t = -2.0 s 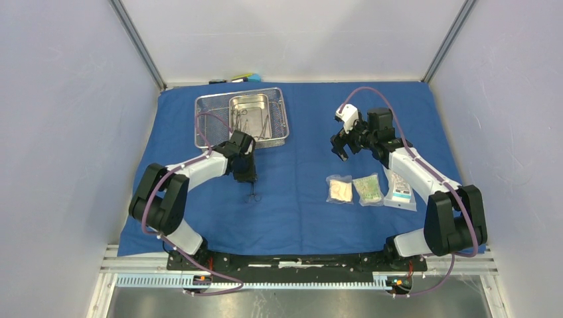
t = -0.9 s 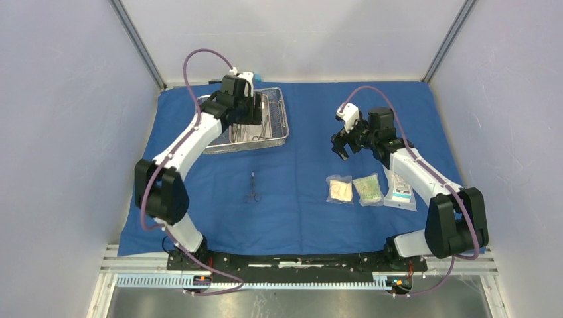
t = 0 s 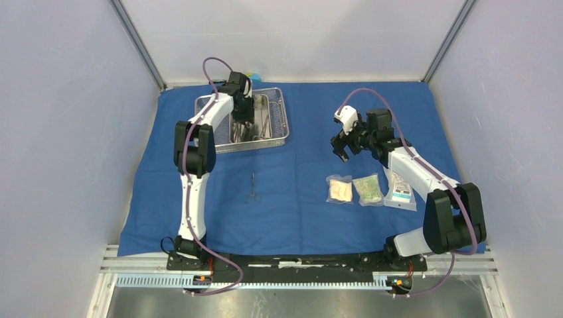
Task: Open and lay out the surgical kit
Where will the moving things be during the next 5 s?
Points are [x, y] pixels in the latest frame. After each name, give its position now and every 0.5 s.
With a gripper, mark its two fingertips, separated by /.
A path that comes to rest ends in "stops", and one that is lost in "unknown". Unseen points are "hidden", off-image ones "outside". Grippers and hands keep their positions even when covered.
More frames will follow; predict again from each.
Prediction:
steel scissors: [241, 128] [241, 128] [241, 128] [241, 128] [241, 128] [241, 129] [240, 129] [239, 128] [239, 125] [239, 120] [238, 141]
robot's left gripper: [247, 124]/[254, 124] [248, 124]/[248, 124] [245, 119]/[245, 119] [243, 116]/[245, 117] [239, 129]/[249, 130] [240, 134]/[247, 135] [243, 130]/[243, 130] [244, 127]/[245, 127] [244, 121]/[245, 121] [245, 113]/[245, 113] [241, 137]/[242, 137]

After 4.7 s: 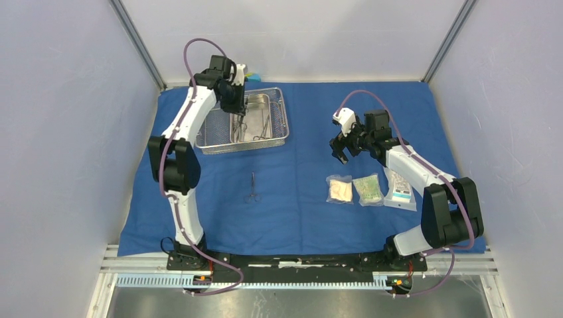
steel scissors: [239, 119] [237, 161] [235, 183] [235, 190] [234, 196] [234, 192] stops
robot's left gripper: [244, 114]/[244, 114] [239, 158]/[240, 158] [236, 178]/[236, 178] [237, 186]/[238, 186] [234, 192]/[235, 192] [236, 188]/[236, 188] [235, 188]/[237, 188] [230, 186]/[241, 184] [222, 162]/[237, 161] [213, 134]/[230, 136] [214, 131]/[232, 133]
robot's right gripper: [332, 154]/[346, 136] [332, 154]/[346, 136] [333, 151]/[348, 134] [334, 152]/[349, 134] [334, 152]/[348, 134] [334, 153]/[348, 135] [334, 153]/[348, 135] [334, 153]/[348, 135] [335, 153]/[349, 134] [329, 182]/[337, 159] [334, 192]/[340, 170]

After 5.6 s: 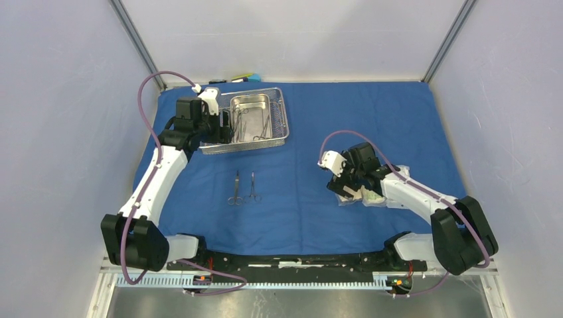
robot's left gripper: [215, 131]/[233, 133] [211, 131]/[234, 133] [218, 123]/[240, 125] [236, 116]/[250, 117] [239, 124]/[250, 125] [237, 130]/[249, 131] [243, 131]/[248, 132] [246, 126]/[246, 126] [243, 128]/[250, 128] [246, 129]/[247, 129] [246, 125]/[246, 125]
robot's right gripper: [340, 192]/[349, 170] [342, 189]/[354, 169] [337, 163]/[351, 143] [336, 158]/[351, 140] [334, 159]/[348, 141] [333, 160]/[348, 142] stops

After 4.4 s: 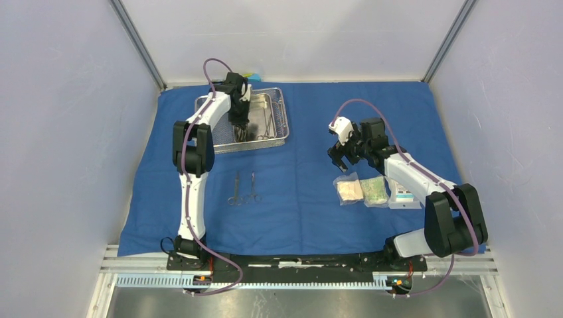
thin steel tweezers: [242, 126] [243, 124] [246, 118] [257, 103] [272, 123] [284, 142] [294, 157] [308, 171] [322, 178] [322, 183] [322, 185]
robot's left gripper: [246, 129]/[247, 129] [246, 126]/[246, 126] [249, 120]/[249, 120] [255, 101]/[255, 101] [270, 126]/[270, 126] [274, 139]/[274, 139] [283, 154]/[283, 154] [312, 172]/[312, 172] [324, 177]/[324, 177] [324, 184]/[324, 184] [324, 188]/[324, 188]
robot's right gripper: [333, 162]/[347, 144] [332, 163]/[346, 145] [329, 158]/[343, 140] [315, 143]/[327, 123] [299, 133]/[308, 114] [297, 147]/[305, 132] [322, 133]/[334, 116] [344, 145]/[360, 129] [349, 149]/[366, 133] stops

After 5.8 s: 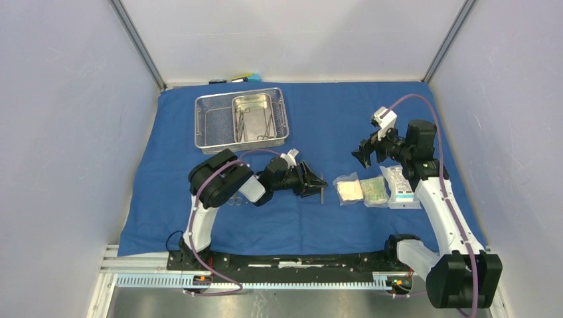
thin steel tweezers: [322, 189] [322, 190] [323, 190] [324, 191] [331, 173] [331, 168] [323, 176] [314, 186] [317, 187] [319, 188] [321, 189]
robot's left gripper: [323, 189]/[328, 184] [322, 190]/[327, 185] [323, 190]/[325, 189] [324, 191]/[324, 191] [333, 173]/[333, 173] [334, 166]/[334, 166] [321, 176]/[321, 176] [314, 186]/[314, 186] [317, 186]/[317, 186] [319, 189]/[320, 189] [321, 192]/[323, 192]
robot's right gripper: [352, 152]/[370, 135] [352, 153]/[370, 136] [352, 156]/[369, 140] [352, 158]/[369, 142] [342, 157]/[356, 141] [336, 163]/[342, 153] [339, 162]/[349, 150] [346, 165]/[360, 152] [353, 165]/[369, 152] stops

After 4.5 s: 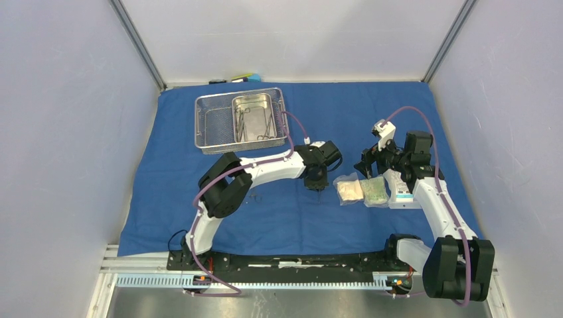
robot's left gripper: [319, 189]/[320, 189] [321, 192]/[322, 192] [321, 192]/[325, 192] [321, 192]/[331, 191] [313, 180]/[328, 181] [281, 139]/[304, 140] [249, 118]/[270, 120] [240, 125]/[257, 126] [242, 129]/[256, 131] [248, 130]/[254, 131] [249, 129]/[249, 129]
robot's right gripper: [354, 165]/[370, 152] [354, 165]/[370, 152] [354, 166]/[370, 153] [354, 166]/[369, 153] [355, 155]/[372, 141] [355, 141]/[372, 127] [350, 140]/[366, 126] [348, 142]/[364, 129] stops

